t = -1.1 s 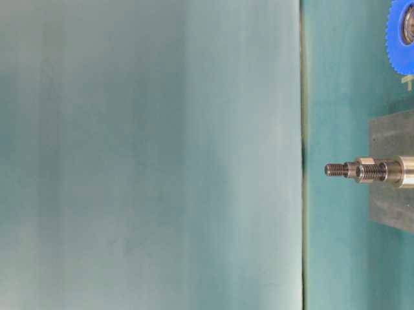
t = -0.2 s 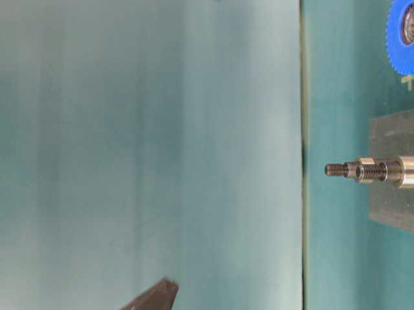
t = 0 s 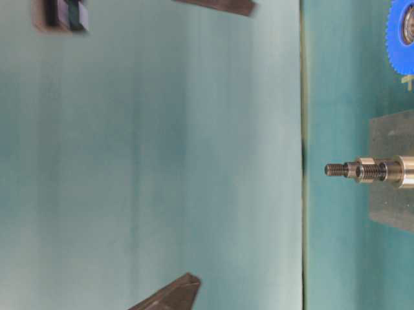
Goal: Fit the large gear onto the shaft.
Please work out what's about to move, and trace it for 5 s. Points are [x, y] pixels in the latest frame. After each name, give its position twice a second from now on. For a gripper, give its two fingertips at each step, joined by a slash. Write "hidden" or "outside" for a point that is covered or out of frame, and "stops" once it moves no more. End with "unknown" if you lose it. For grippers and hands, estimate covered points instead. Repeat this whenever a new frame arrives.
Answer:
large blue gear: [413, 29] [413, 29] [413, 29] [413, 29] [413, 29] [413, 29] [413, 29] [392, 49] [341, 95] [314, 141] [317, 170]
left gripper: [189, 273]/[201, 281] [198, 266]/[210, 275] [194, 263]/[206, 271] [197, 264]/[209, 272] [200, 264]/[212, 273] [202, 264]/[214, 272] [206, 263]/[217, 272] [206, 263]/[217, 272] [206, 263]/[217, 272] [207, 263]/[218, 272] [212, 267]/[224, 276]
right gripper: [254, 10]/[251, 0] [330, 18]/[324, 7] [388, 20]/[380, 13] [402, 21]/[395, 16] [413, 21]/[407, 18] [413, 20]/[412, 17] [413, 22]/[413, 19] [391, 42]/[390, 40] [336, 92]/[332, 90] [306, 140]/[300, 139] [310, 168]/[303, 168]

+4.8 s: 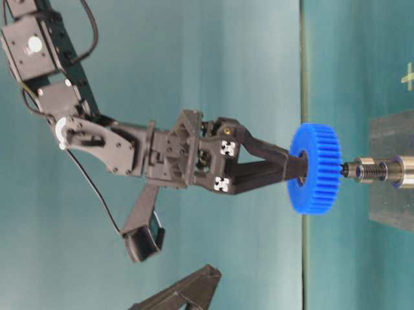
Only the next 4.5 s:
large blue gear: [314, 169] [321, 171] [323, 172] [329, 168] [326, 167] [331, 168] [337, 170] [340, 170] [343, 169] [345, 169]
left gripper: [209, 265]/[221, 274] [216, 269]/[228, 278] [216, 269]/[228, 278] [216, 269]/[228, 278] [216, 269]/[228, 278] [216, 269]/[228, 278] [216, 269]/[228, 278] [217, 270]/[229, 279] [219, 271]/[231, 280] [221, 272]/[233, 281]
right gripper: [307, 167]/[301, 167] [313, 170]/[307, 169] [314, 172]/[309, 171] [321, 166]/[313, 165] [318, 166]/[310, 165] [323, 173]/[310, 170] [329, 180]/[309, 174] [330, 172]/[313, 167] [329, 160]/[318, 158] [329, 148]/[323, 148]

